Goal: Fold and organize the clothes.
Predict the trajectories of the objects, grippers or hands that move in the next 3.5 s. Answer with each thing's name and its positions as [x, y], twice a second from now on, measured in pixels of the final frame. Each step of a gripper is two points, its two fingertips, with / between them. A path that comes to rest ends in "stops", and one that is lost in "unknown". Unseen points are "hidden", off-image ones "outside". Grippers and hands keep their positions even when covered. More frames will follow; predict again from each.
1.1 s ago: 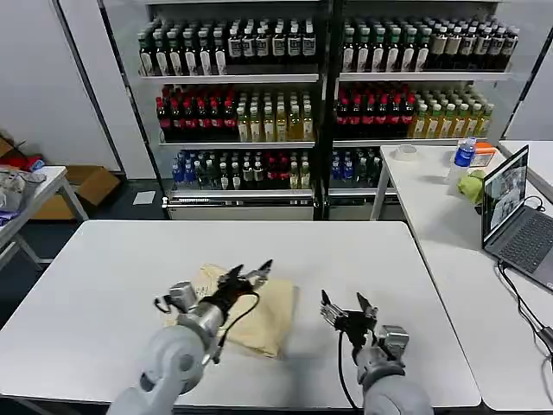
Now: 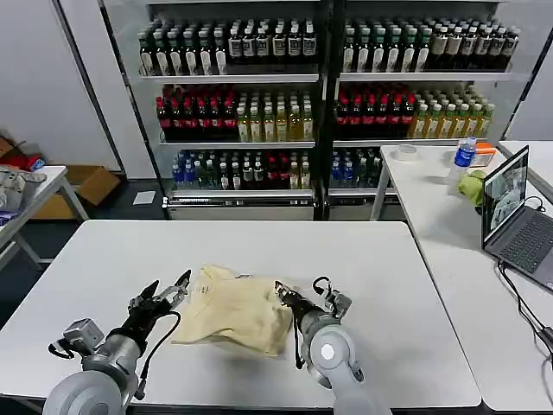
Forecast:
folded pale yellow shirt: [238, 310] [240, 307] [250, 302] [255, 299] stops
robot's left gripper: [163, 282]/[190, 274] [157, 286]/[183, 277] [159, 286]/[185, 276] [163, 283]/[190, 274] [162, 280]/[193, 278] [158, 278]/[190, 279] [168, 283]/[200, 286] [171, 287]/[204, 290]
robot's right gripper: [282, 286]/[282, 286] [285, 278]/[285, 278] [297, 270]/[297, 270] [296, 259]/[319, 267] [331, 271]/[360, 270] [365, 298]/[400, 293] [376, 304]/[414, 299] [375, 305]/[413, 299]

